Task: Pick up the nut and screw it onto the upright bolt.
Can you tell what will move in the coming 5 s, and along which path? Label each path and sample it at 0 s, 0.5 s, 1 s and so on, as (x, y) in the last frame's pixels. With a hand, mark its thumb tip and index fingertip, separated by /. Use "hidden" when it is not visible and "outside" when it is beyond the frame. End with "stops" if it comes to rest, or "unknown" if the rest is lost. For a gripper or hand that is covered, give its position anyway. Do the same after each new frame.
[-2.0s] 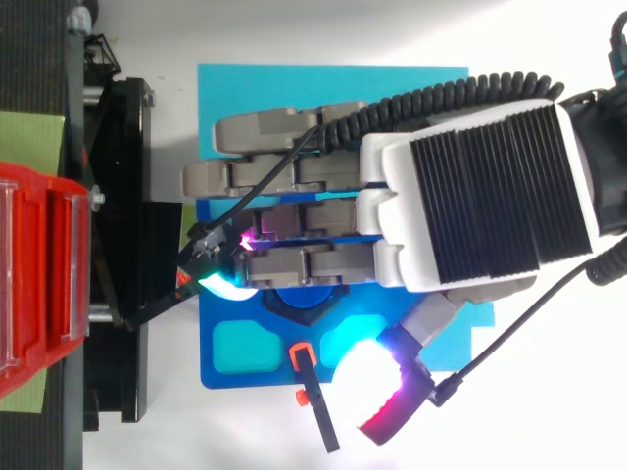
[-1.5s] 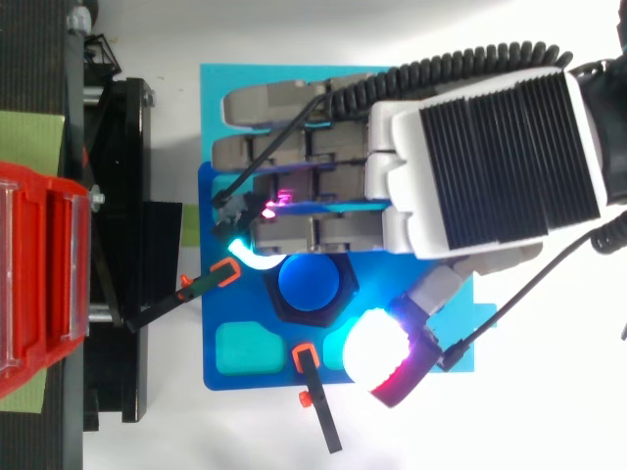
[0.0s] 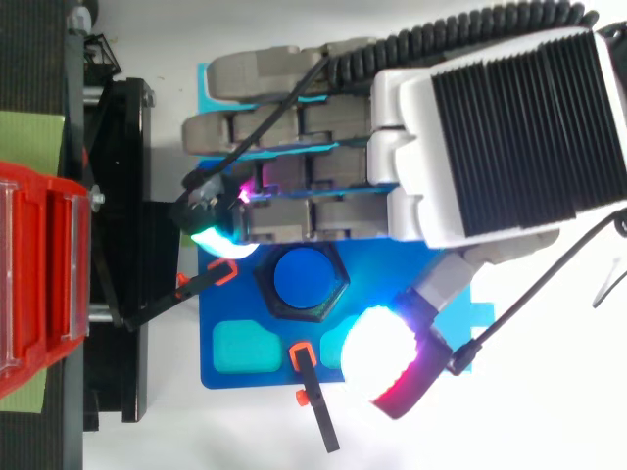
five-fingered robot hand: (369, 378)/(221, 241) (353, 412)/(213, 277) (339, 407)/(224, 291) (335, 387)/(236, 285) (339, 371)/(243, 271) (345, 352)/(251, 255) (354, 330)/(272, 230) (361, 307)/(311, 205) (358, 309)/(262, 189) (351, 351)/(246, 226) (352, 353)/(254, 232)

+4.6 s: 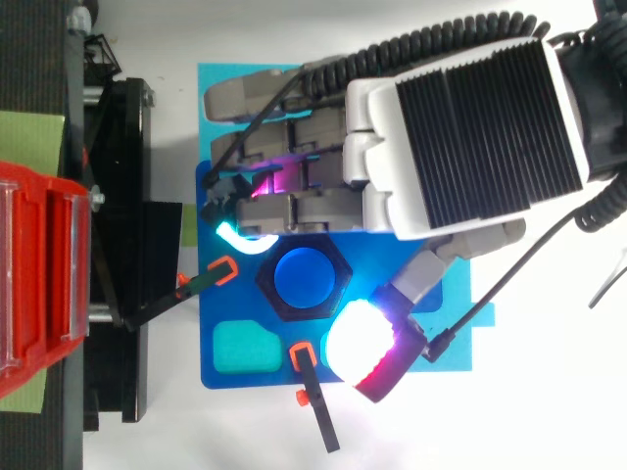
five-fingered robot hand: (350, 361)/(246, 236) (353, 351)/(256, 231) (356, 340)/(265, 225) (359, 332)/(273, 221) (359, 328)/(277, 218) (361, 327)/(280, 214) (360, 330)/(260, 215) (358, 348)/(255, 229) (358, 358)/(256, 237) (360, 347)/(262, 231) (361, 339)/(267, 227)

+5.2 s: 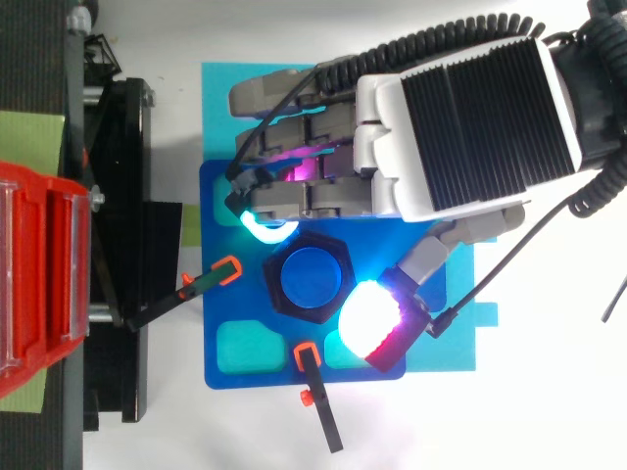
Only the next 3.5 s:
five-fingered robot hand: (362, 337)/(268, 226) (407, 306)/(288, 185) (453, 276)/(308, 143) outside outside outside outside outside

